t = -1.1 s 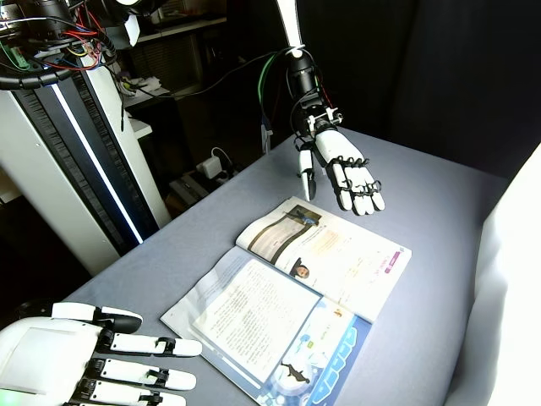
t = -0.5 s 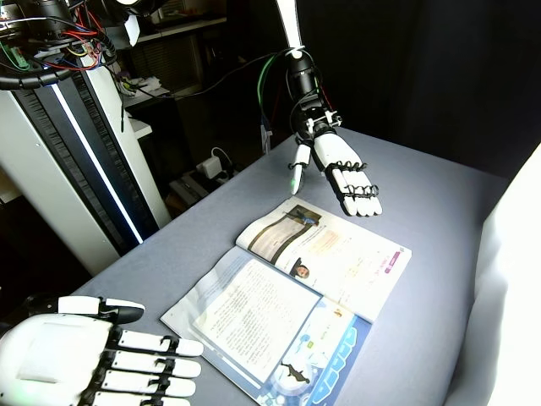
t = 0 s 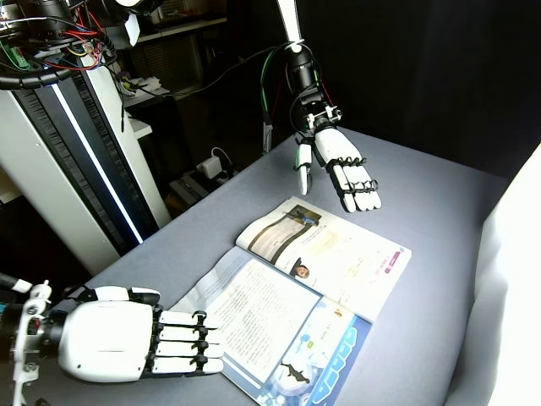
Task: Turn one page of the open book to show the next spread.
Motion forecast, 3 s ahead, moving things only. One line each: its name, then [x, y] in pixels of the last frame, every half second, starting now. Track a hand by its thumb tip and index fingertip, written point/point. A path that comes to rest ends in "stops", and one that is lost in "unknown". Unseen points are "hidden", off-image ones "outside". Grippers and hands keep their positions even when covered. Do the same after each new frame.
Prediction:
printed book page: [266, 330] [266, 330] [292, 315] [321, 270] [325, 248] [323, 250] [322, 258]
left robot hand: [158, 297]/[220, 321] [164, 295]/[225, 320] [193, 279]/[255, 300] [236, 230]/[295, 232] [243, 176]/[297, 155] [220, 199]/[280, 188] [191, 242]/[260, 248]
right robot hand: [304, 194]/[352, 211] [309, 188]/[356, 200] [310, 186]/[357, 200] [310, 188]/[354, 204] [309, 188]/[351, 198] [309, 181]/[354, 189] [309, 172]/[359, 179]

